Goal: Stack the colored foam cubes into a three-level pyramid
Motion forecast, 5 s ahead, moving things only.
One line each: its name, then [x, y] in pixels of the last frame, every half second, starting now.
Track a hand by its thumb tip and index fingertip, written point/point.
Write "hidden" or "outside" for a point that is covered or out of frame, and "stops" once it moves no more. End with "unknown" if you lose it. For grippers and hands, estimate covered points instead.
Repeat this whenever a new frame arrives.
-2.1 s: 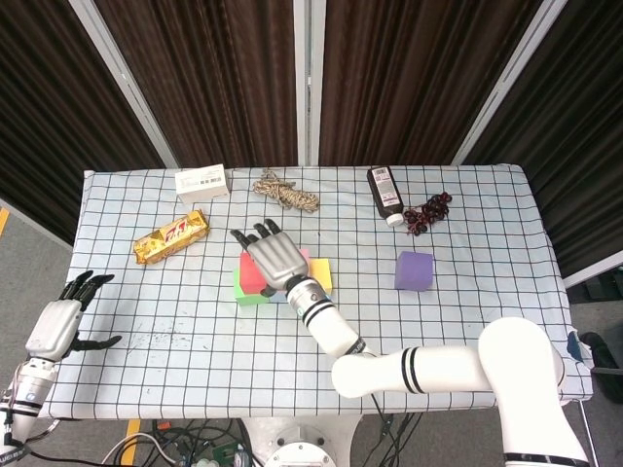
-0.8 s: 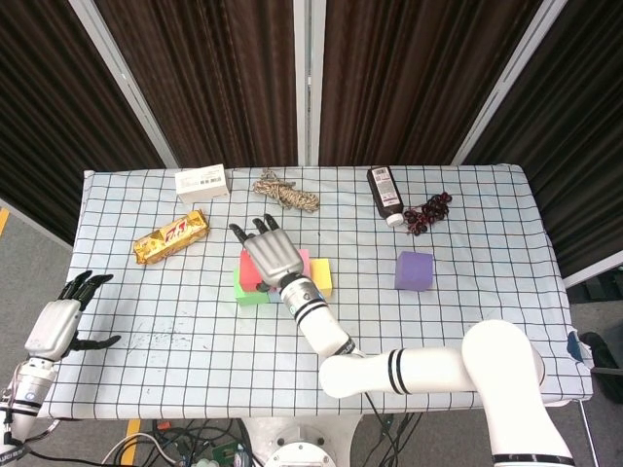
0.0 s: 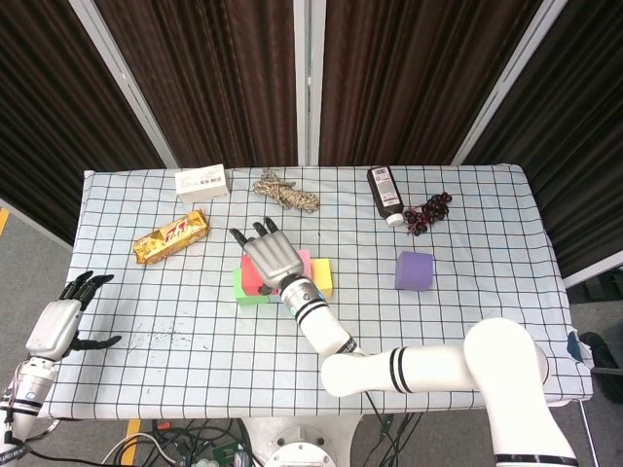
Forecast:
right robot hand: [259, 290]/[231, 230] [259, 288]/[231, 228] [259, 288]/[231, 228] [258, 288]/[229, 229] [258, 288]/[228, 229] [260, 288]/[229, 229] [261, 288]/[230, 229] [261, 289]/[230, 230] [259, 291]/[228, 231] [273, 286]/[244, 221] [317, 273]/[297, 206]

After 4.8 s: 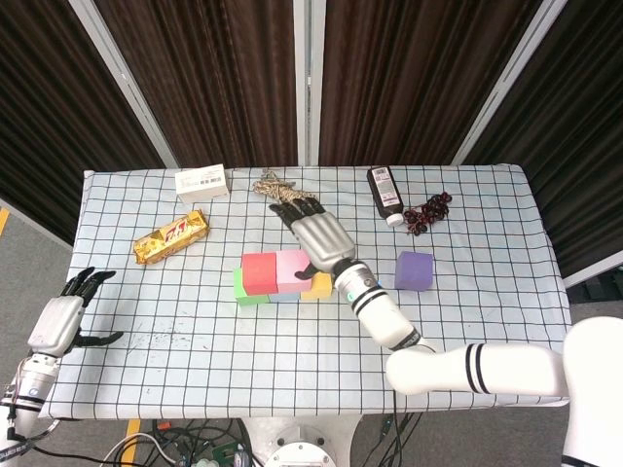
left robot hand: [123, 333]/[115, 272] [132, 324]/[123, 265] [167, 295]/[161, 237] [192, 291]/[186, 236] [210, 292]/[202, 237] [213, 291]/[204, 236] [216, 292]/[207, 238] [224, 293]/[215, 239] stops
right robot hand: [296, 275]/[271, 206] [349, 270]/[336, 205] [359, 277]/[349, 218] [345, 276]/[335, 223] [343, 273]/[336, 221] [337, 274]/[330, 223] [331, 274]/[324, 223] [328, 274]/[320, 224] [325, 274]/[318, 223] [324, 273]/[315, 225] [327, 273]/[320, 222]

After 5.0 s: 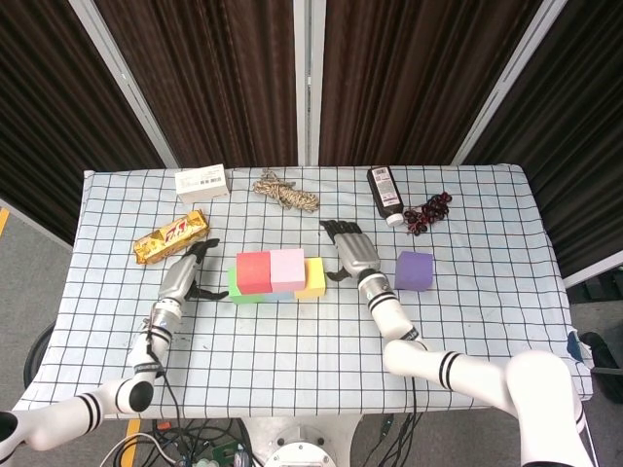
purple foam cube: [414, 270] [414, 270] [414, 270] [414, 270] [414, 270] [410, 267] [356, 236] [287, 247] [264, 259] stops
left robot hand: [229, 293]/[219, 240] [194, 287]/[183, 232] [154, 286]/[139, 229] [138, 305]/[127, 244] [140, 311]/[129, 251] [136, 313]/[125, 253] [128, 315]/[114, 253] [119, 316]/[105, 253] [115, 317]/[98, 255] stops
right robot hand: [327, 273]/[320, 222] [347, 265]/[339, 210] [381, 262]/[375, 196] [415, 288]/[412, 224] [415, 295]/[413, 234] [410, 285]/[410, 229] [362, 255]/[348, 189] [297, 263]/[267, 197] [272, 274]/[240, 211] [273, 276]/[244, 213] [272, 274]/[245, 208]

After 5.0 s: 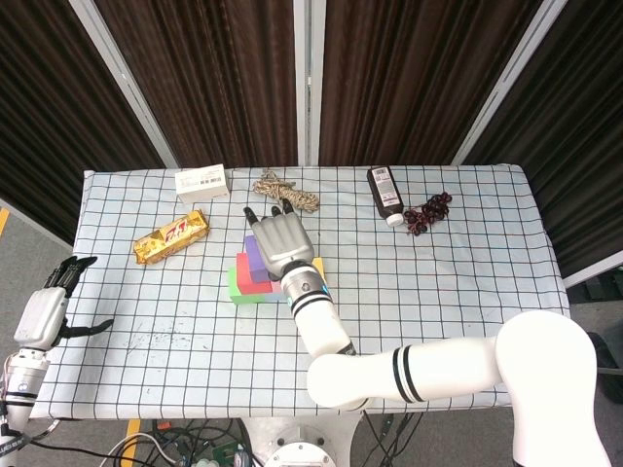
right robot hand: [272, 274]/[245, 208] [272, 275]/[244, 210] [271, 275]/[243, 210] [270, 275]/[243, 211] [269, 276]/[242, 211] [268, 276]/[242, 212] [268, 276]/[242, 212] [268, 276]/[242, 213] [268, 278]/[243, 215] [269, 280]/[247, 212] [317, 285]/[300, 207]

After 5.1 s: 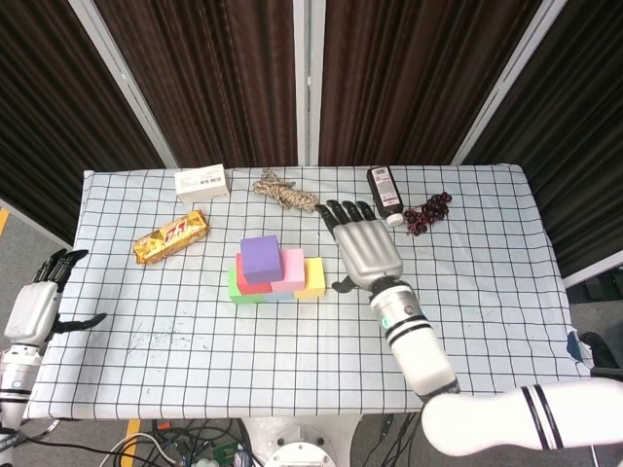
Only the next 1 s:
left robot hand: [105, 314]/[88, 252] [108, 316]/[94, 251] [93, 344]/[89, 281]
right robot hand: [333, 286]/[317, 206] [436, 306]/[436, 230] [499, 366]/[505, 300]

